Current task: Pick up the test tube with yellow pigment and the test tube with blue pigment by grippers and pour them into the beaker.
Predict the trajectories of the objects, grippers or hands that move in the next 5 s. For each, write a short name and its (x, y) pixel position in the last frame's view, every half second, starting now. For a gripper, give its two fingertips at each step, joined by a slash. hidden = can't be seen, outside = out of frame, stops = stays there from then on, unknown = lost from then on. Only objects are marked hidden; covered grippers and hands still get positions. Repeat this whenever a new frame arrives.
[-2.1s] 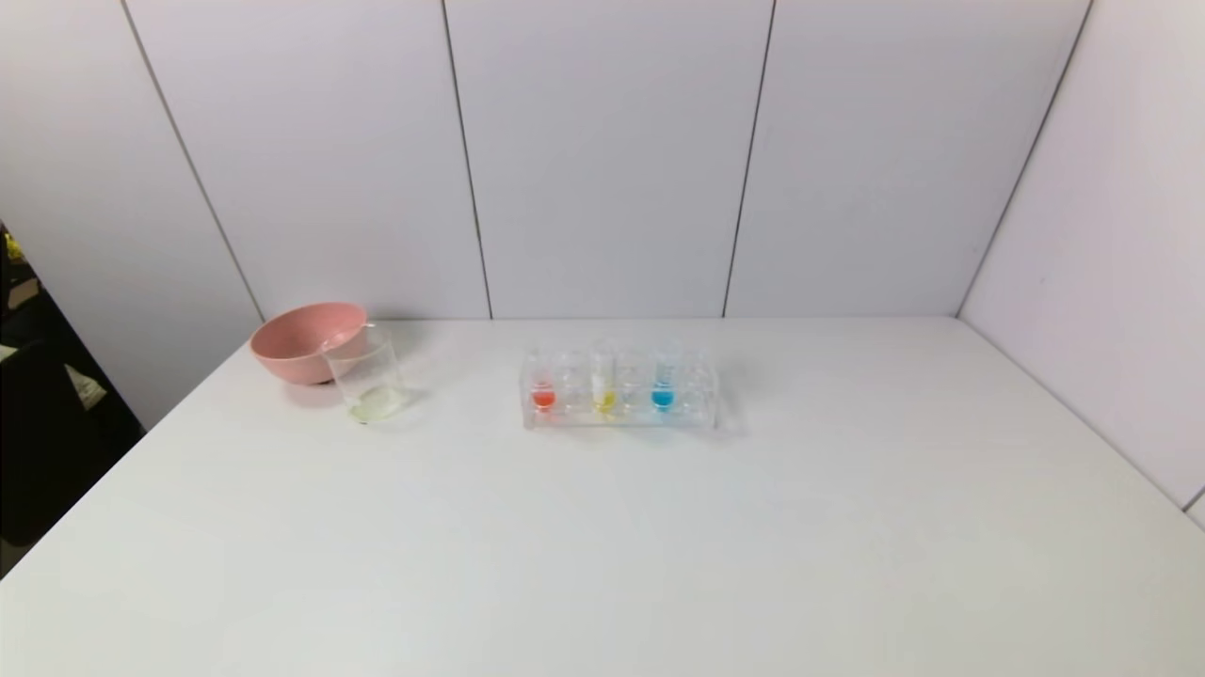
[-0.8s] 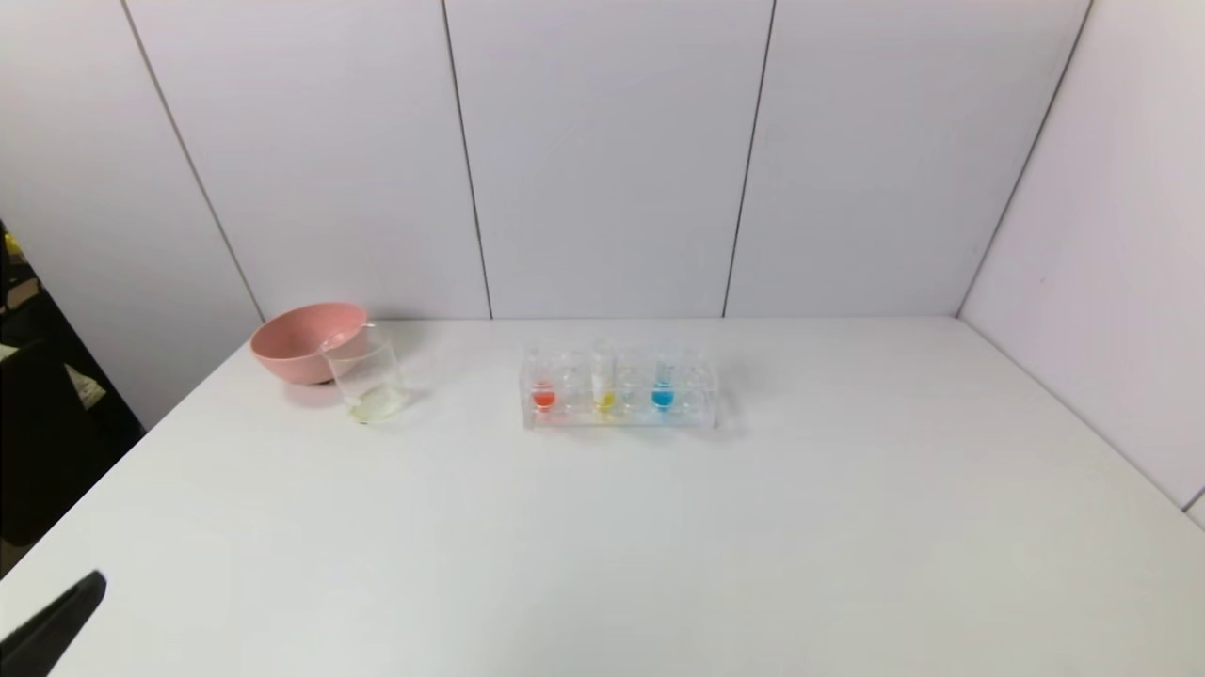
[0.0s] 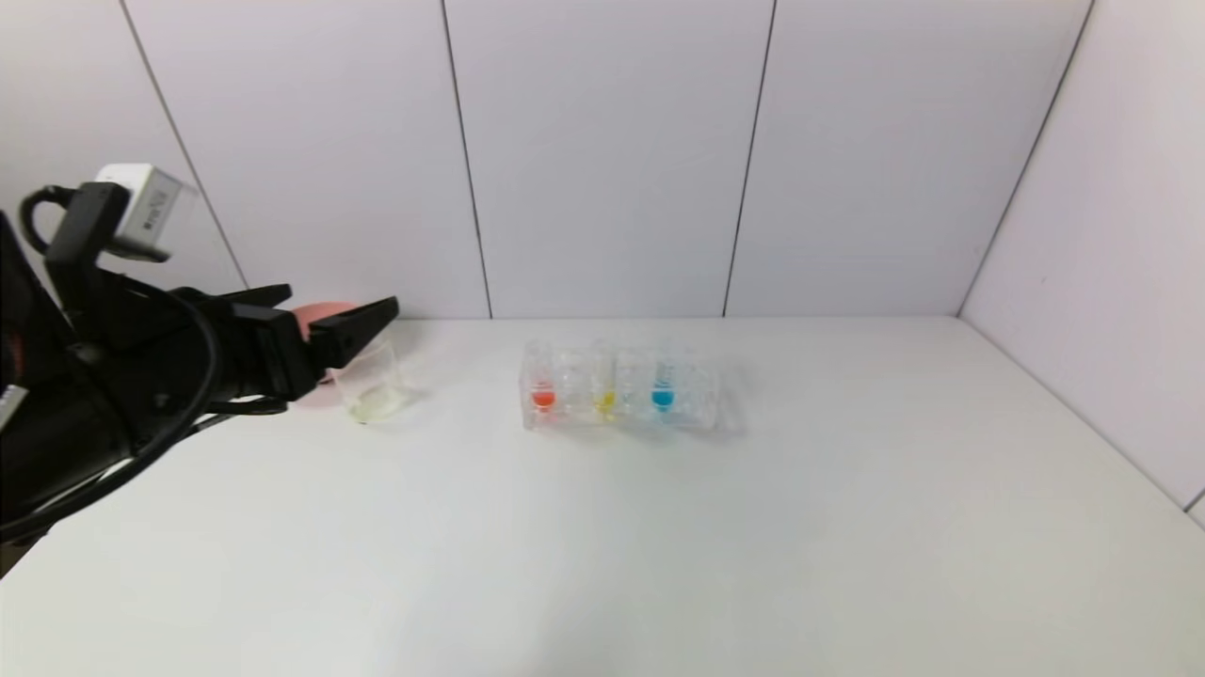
robot's left gripper: (282, 296)/(378, 307) (429, 326)/(523, 343) (494, 362)/(590, 380) (526, 375)/(618, 388) (543, 383)/(629, 394) (551, 375)/(634, 382) (550, 367)/(631, 371) (554, 363)/(634, 366) stops

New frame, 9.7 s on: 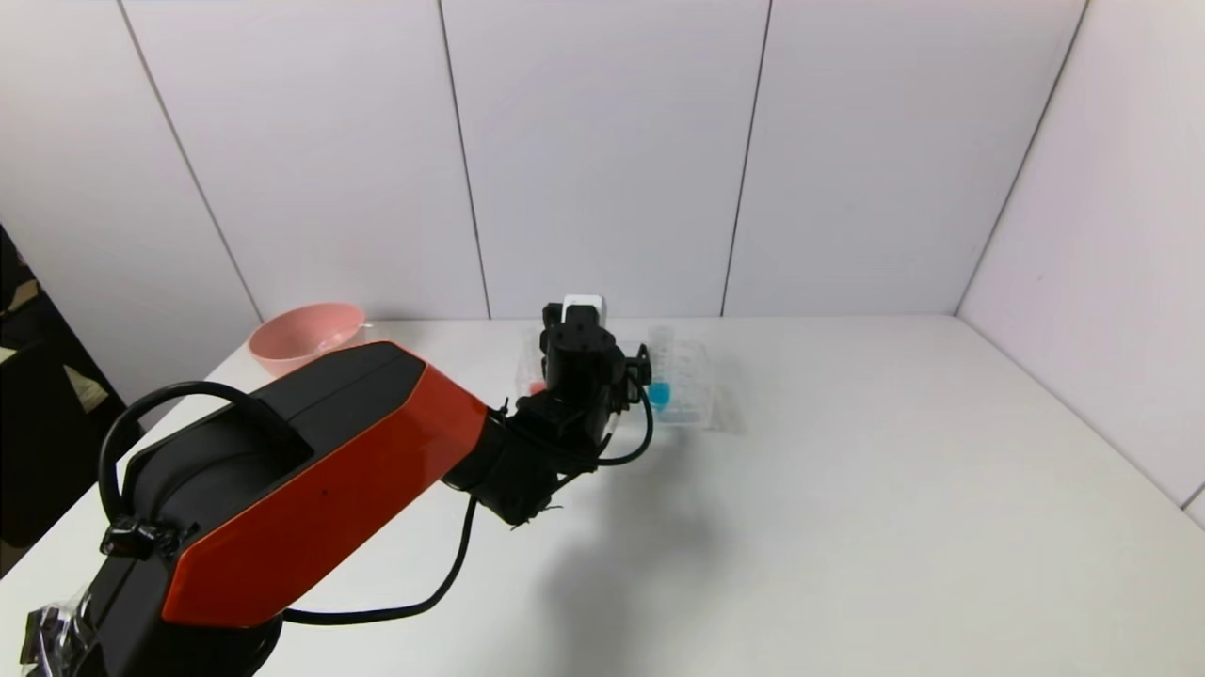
test tube with yellow pigment: hidden hidden hidden hidden hidden hidden hidden hidden hidden (401, 205) (268, 215)
robot's left gripper: (555, 345)/(623, 345) (557, 347)/(617, 347) (580, 349)/(599, 350) (579, 350)/(599, 350) (580, 349)/(599, 349) (578, 333)/(599, 333) (579, 294)/(601, 295) (580, 258)/(603, 258) (532, 210)/(558, 210) (402, 180)/(429, 178) (267, 194)/(294, 191)

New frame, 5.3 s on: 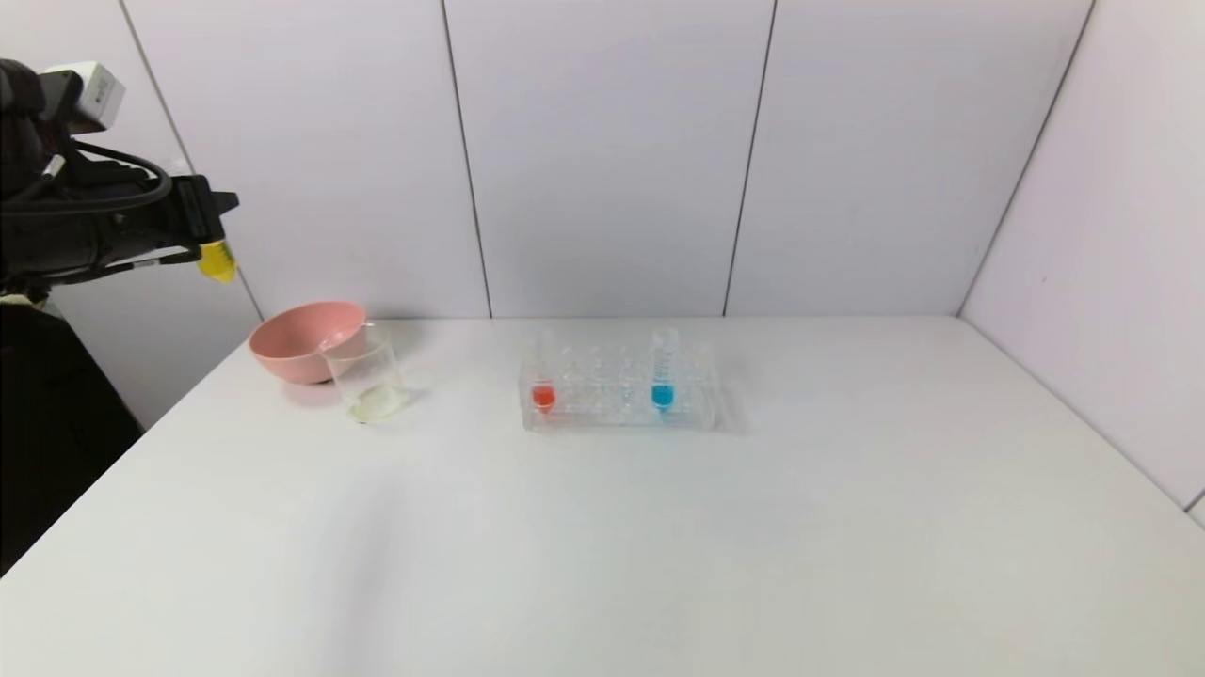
test tube with yellow pigment: (198, 220) (161, 239) (153, 266) (168, 258) (172, 267) (176, 274) (180, 281) (190, 291) (204, 304) (213, 310) (218, 312)
robot's left gripper: (211, 204)/(237, 201) (178, 222)/(204, 223) (171, 250)/(197, 253) (187, 242)/(211, 247) (211, 252)/(231, 260) (191, 243)/(208, 257) (209, 256)/(217, 276) (228, 286)/(231, 307) (246, 303)/(247, 324) (252, 313)/(252, 334) (255, 314)/(256, 335)

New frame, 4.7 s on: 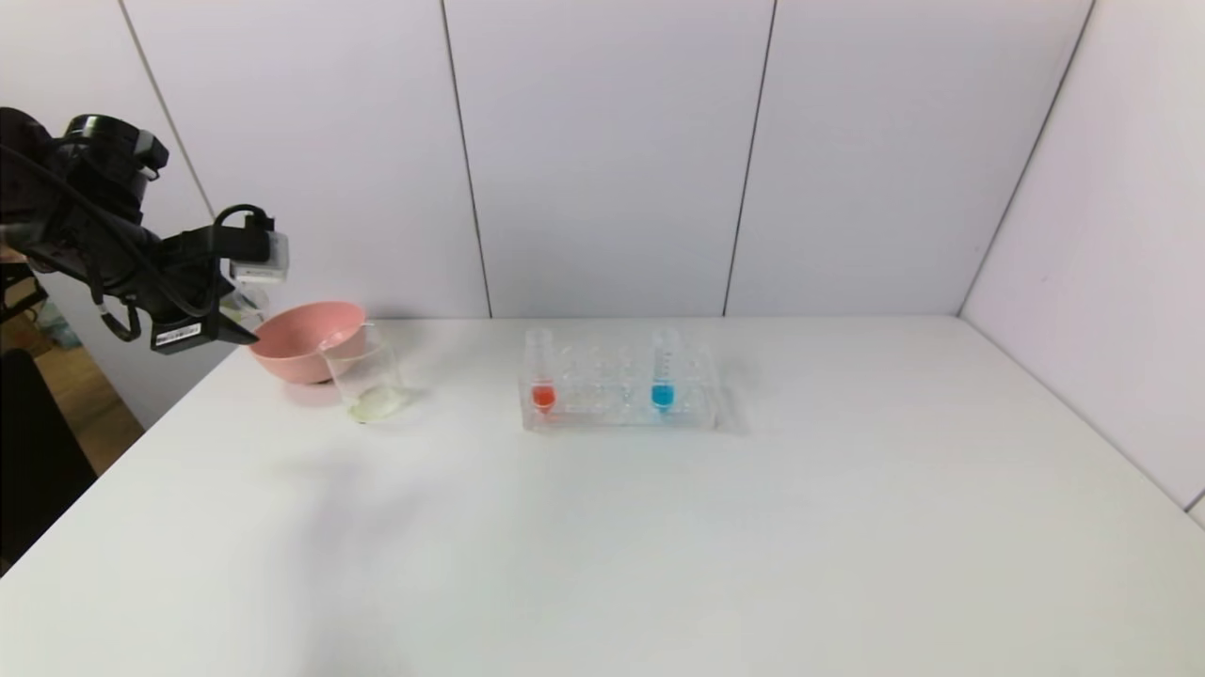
test tube with yellow pigment: (215, 312) (221, 312) (234, 312) (236, 313) (248, 319) (258, 323) stops
robot's left gripper: (253, 314)/(254, 335) (256, 315)/(258, 335) (262, 314)/(263, 335) (264, 317)/(265, 338) (277, 324)/(277, 345) stops

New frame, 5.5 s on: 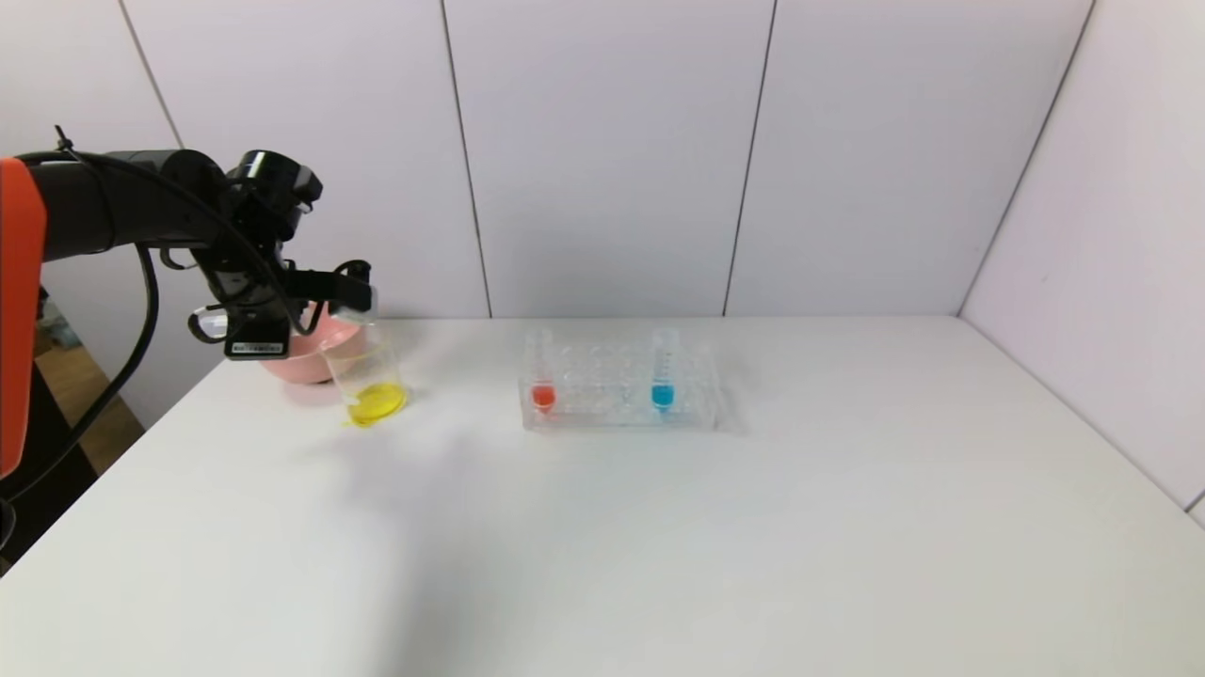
test tube with yellow pigment: (260, 320) (260, 320) (257, 318) (266, 317) (277, 310) (282, 288) (262, 252) (266, 267) (285, 303) (303, 341) (309, 348)
robot's left gripper: (279, 324)/(278, 345) (280, 324)/(278, 345) (277, 323)/(276, 344) (287, 318)/(287, 339) (305, 315)/(311, 333) (318, 272)/(324, 282) (280, 232)/(291, 237) (291, 252)/(302, 257) (303, 285)/(313, 289) (298, 286)/(322, 296) (263, 239)/(311, 249)

